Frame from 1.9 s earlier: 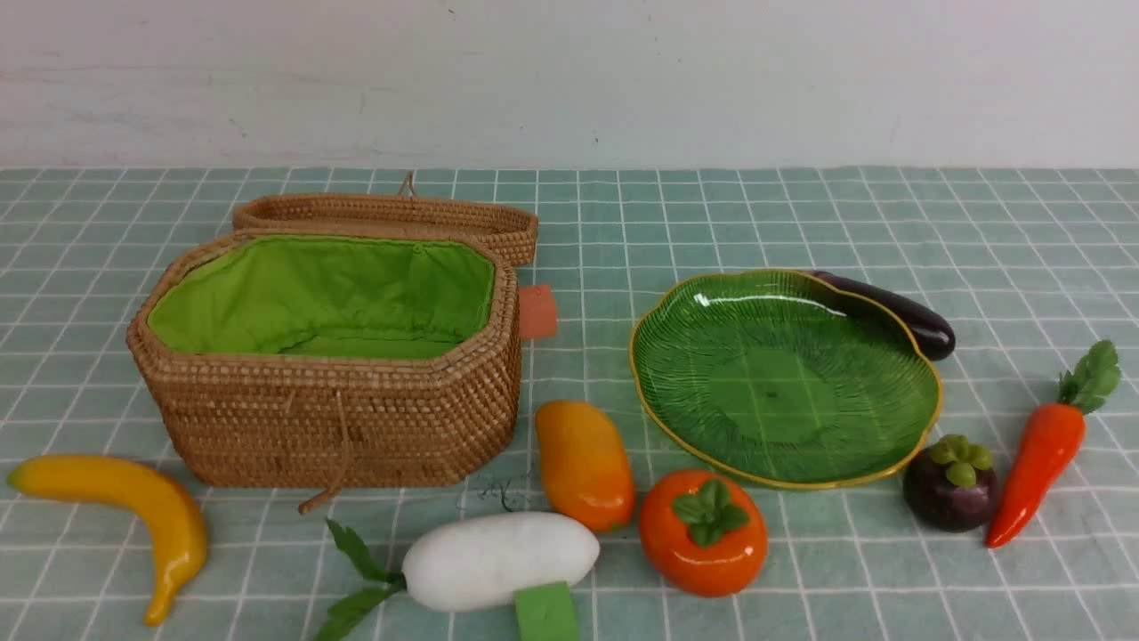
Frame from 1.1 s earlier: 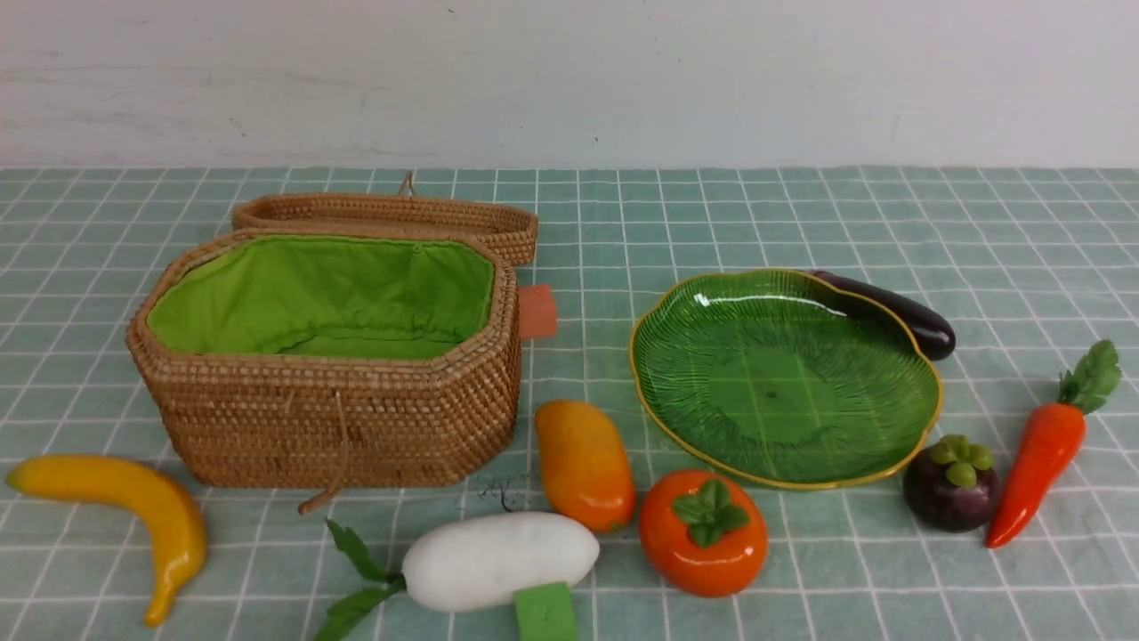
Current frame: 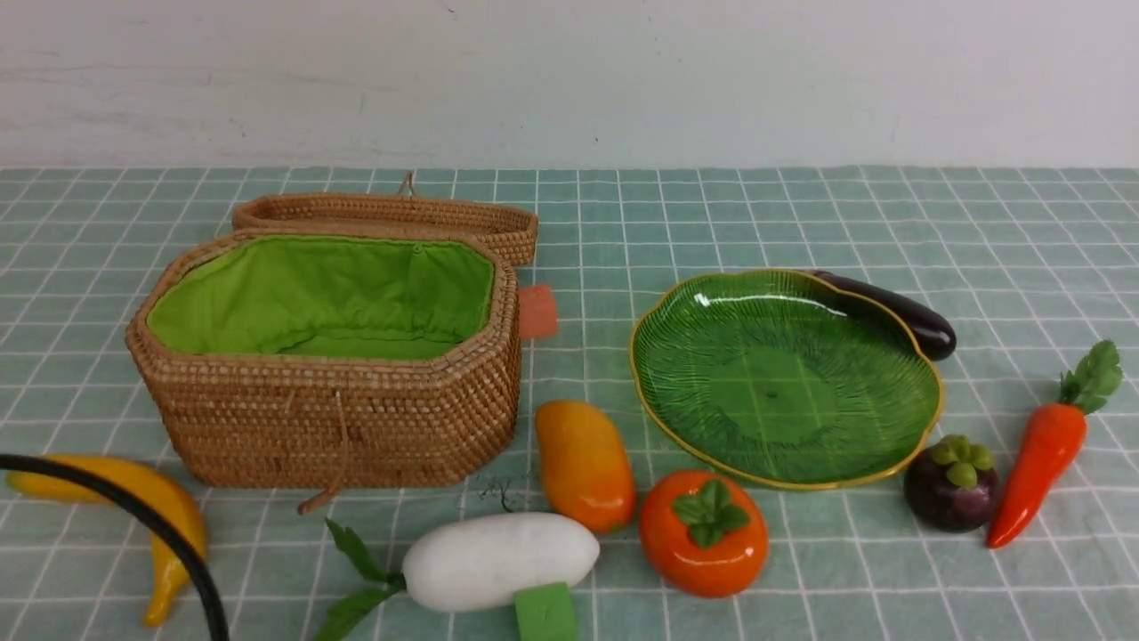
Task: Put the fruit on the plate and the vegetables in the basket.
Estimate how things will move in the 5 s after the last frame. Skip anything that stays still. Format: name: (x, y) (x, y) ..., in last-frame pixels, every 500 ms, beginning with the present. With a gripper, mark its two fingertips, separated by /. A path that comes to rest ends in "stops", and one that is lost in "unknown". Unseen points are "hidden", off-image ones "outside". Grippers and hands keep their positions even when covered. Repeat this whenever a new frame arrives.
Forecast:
yellow banana: (135, 507) (135, 507) (135, 507) (142, 511) (85, 413) (110, 324) (666, 296) (805, 342) (797, 371) (792, 388) (792, 388)
robot's left gripper: outside outside (148, 558)/(173, 551) (167, 582)/(222, 572) (130, 607)/(173, 594) (83, 392)/(132, 387) (673, 354)/(709, 374) (788, 385)/(817, 404) (755, 421)/(826, 466) (632, 374)/(651, 394) (499, 540)/(521, 621)

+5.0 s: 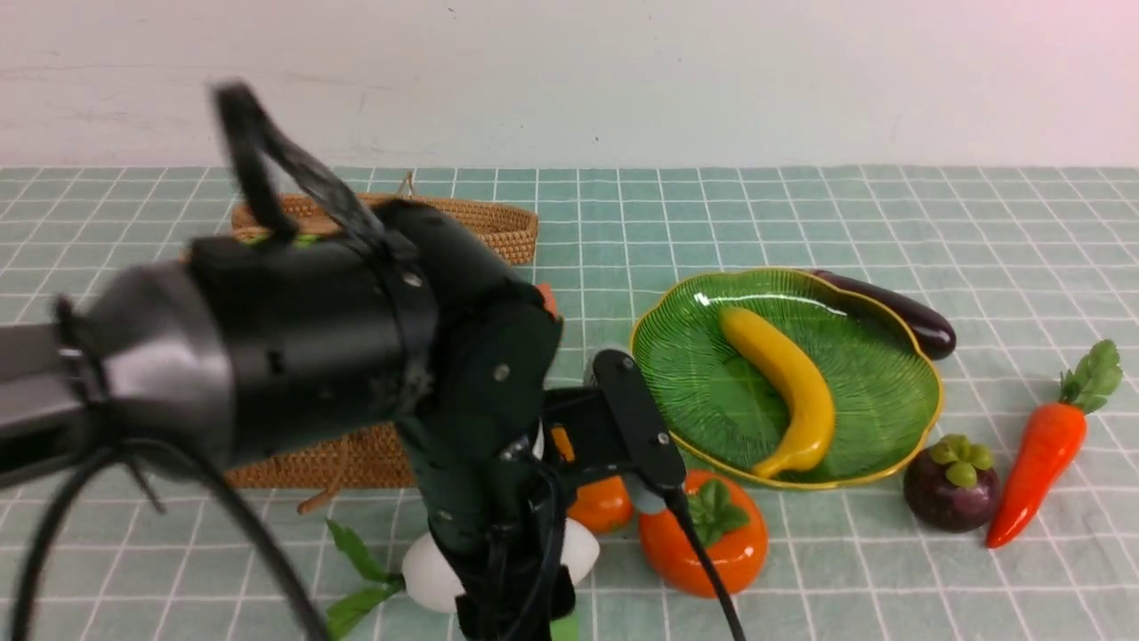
white radish with green leaves: (477, 564) (477, 564) (478, 530) (480, 495) (403, 354) (333, 275) (316, 278) (363, 322) (370, 341) hidden hidden
small green block: (546, 616) (550, 620) (558, 626) (566, 633) stops
robot's left gripper: (499, 540)/(521, 621) (474, 510)/(501, 597) (479, 513)/(489, 598) (500, 516)/(515, 594) (407, 280)/(435, 369) (334, 232)/(362, 305) (320, 227)/(344, 302) (314, 209)/(353, 302) (486, 404)/(507, 417) (618, 507)/(677, 538) (576, 414)/(665, 440)

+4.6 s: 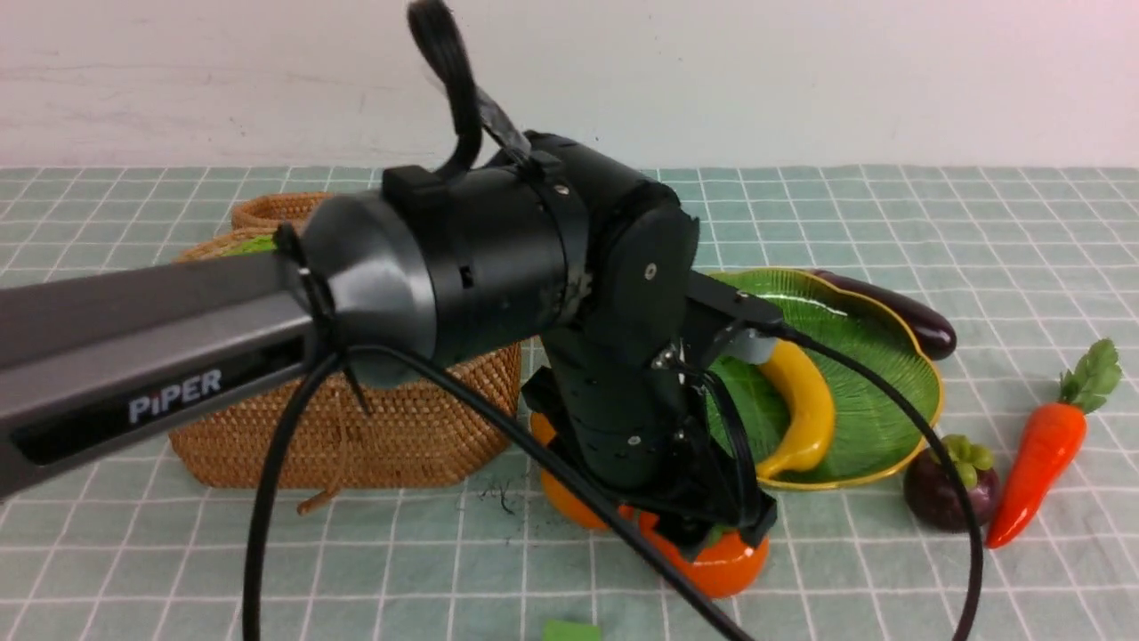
orange-yellow mango: (584, 465) (584, 465) (584, 465) (585, 438) (618, 411) (700, 382) (747, 376) (744, 379) stops
robot's left gripper: (624, 497)/(692, 541) (566, 406)/(653, 427) (546, 426)/(626, 438) (536, 461)/(610, 473) (671, 332)/(754, 359) (719, 352)/(785, 384) (714, 332)/(792, 370) (699, 410)/(700, 411) (741, 520)/(790, 596) (701, 510)/(749, 584) (703, 516)/(745, 576)

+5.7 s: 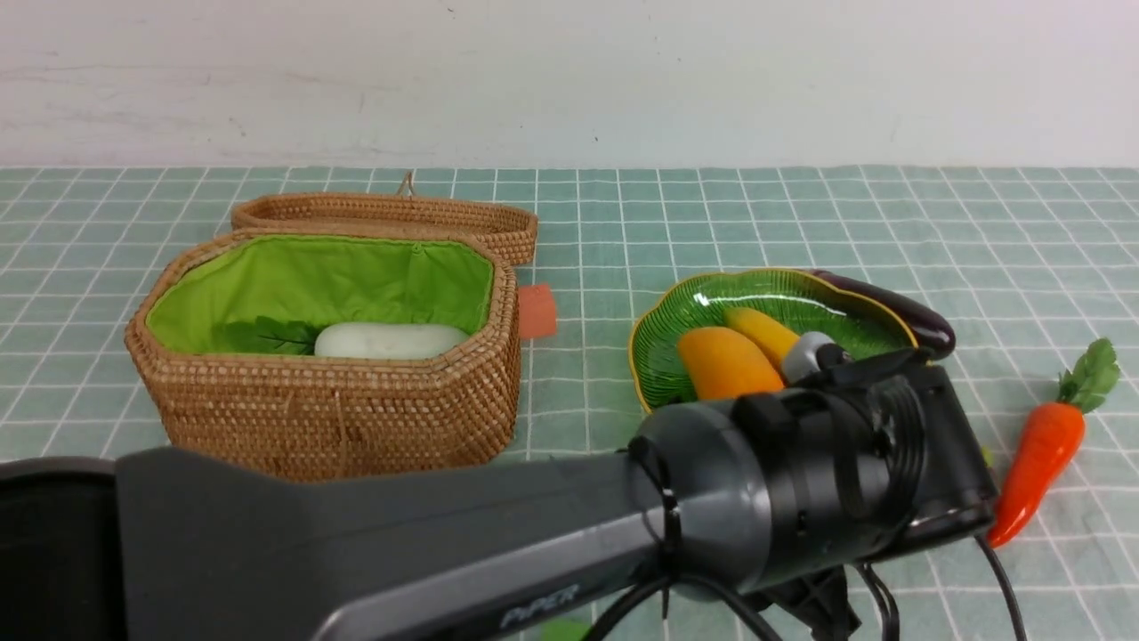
dark purple mangosteen: (952, 484) (952, 484) (952, 484) (952, 484) (952, 484) (952, 484) (951, 484) (950, 484) (949, 484) (956, 413) (889, 370)
robot's left gripper: (692, 509)/(727, 555) (759, 331)/(798, 370) (878, 313)/(912, 349) (872, 315)/(925, 371) (798, 219)/(829, 234) (457, 257)/(458, 257) outside (48, 620)/(48, 620) (49, 621)/(49, 622) (36, 584)/(36, 584) (78, 506)/(78, 506)
robot's right gripper: outside outside outside outside outside (1100, 493)/(1121, 486) (1015, 486)/(1059, 475) (927, 504)/(1004, 472) (920, 534)/(977, 500) (911, 453)/(984, 443) (776, 283)/(831, 272)

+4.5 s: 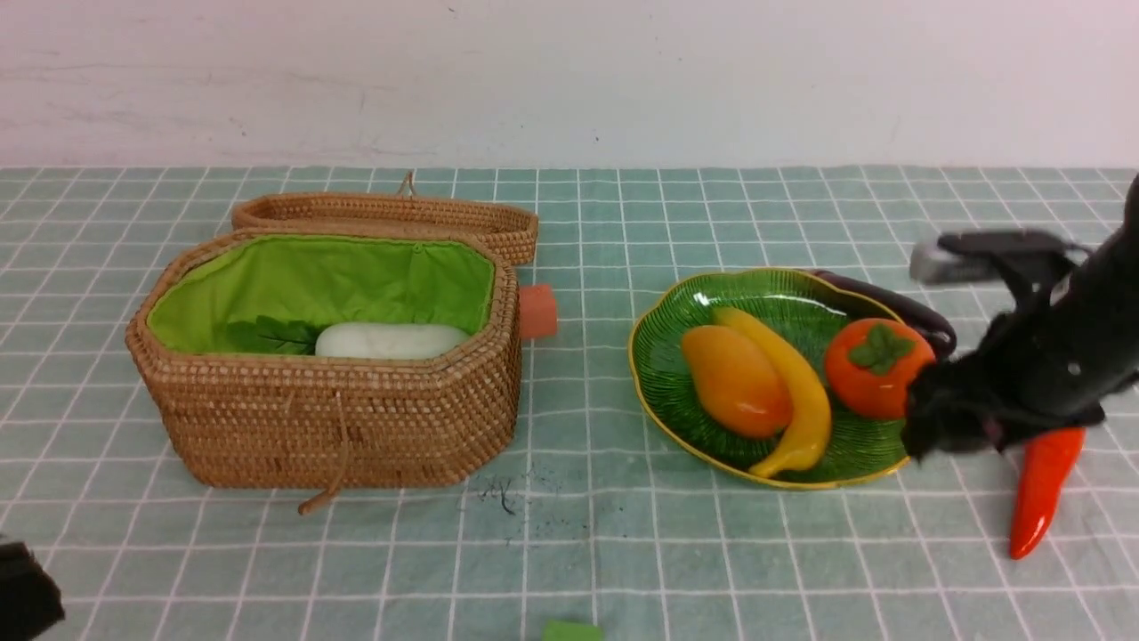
dark purple mangosteen: (956, 413) (889, 370) (822, 327) (799, 314) (806, 320) stops
orange carrot with green top: (1054, 447) (1054, 447) (1054, 447) (1058, 447) (1064, 447) (1030, 440) (752, 160) (301, 121) hidden hidden hidden
robot's left gripper: (36, 584)/(36, 584) (78, 506)/(78, 506) (79, 501)/(79, 501) (77, 501)/(78, 502) (84, 516)/(84, 517) (56, 487)/(57, 487) outside outside outside outside outside
robot's right gripper: (911, 453)/(984, 443) (776, 283)/(831, 272) (813, 274)/(873, 268) (1078, 430)/(1132, 443) (1004, 459)/(1076, 486) (1004, 451)/(1045, 463) (693, 166)/(729, 156) (297, 196)/(325, 168) (371, 251)/(431, 183) (908, 65)/(940, 51) (960, 300)/(1004, 284)

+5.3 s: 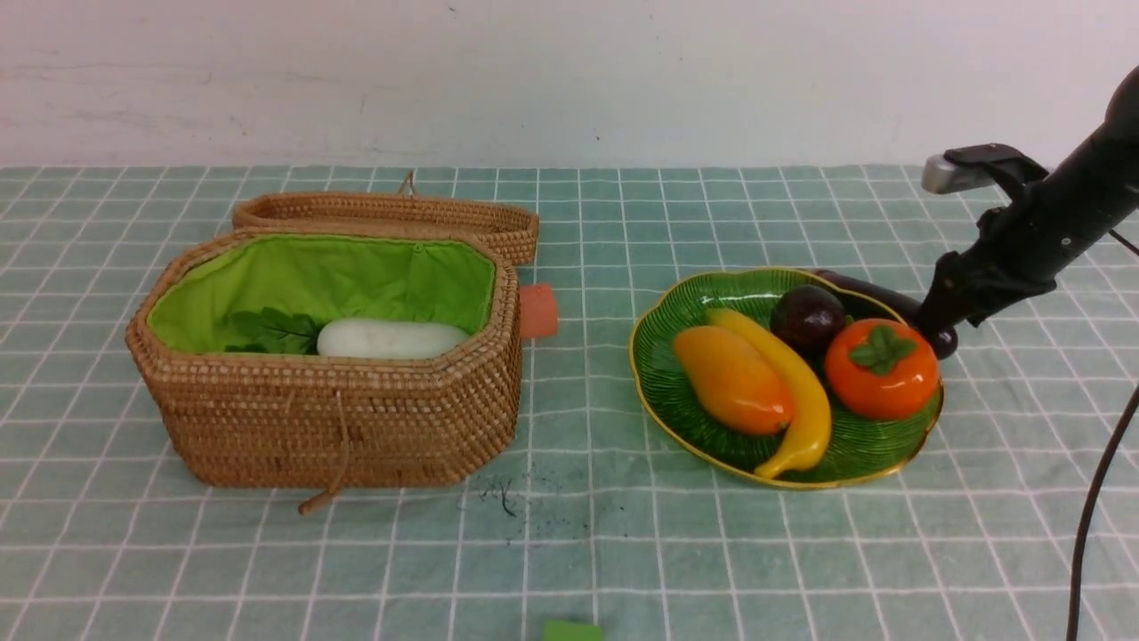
dark purple eggplant: (888, 313) (888, 312) (888, 310) (884, 298) (910, 287) (675, 308) (374, 338) hidden hidden hidden hidden
robot's right gripper: (923, 326)/(963, 313) (919, 312)/(960, 299) (910, 336)/(950, 323) (900, 335)/(936, 319) (919, 335)/(953, 322) (611, 196)/(640, 172) (345, 297)/(385, 248) (508, 229)/(550, 198) (852, 414)/(856, 412) (1040, 570)/(1045, 567) (1136, 474)/outside

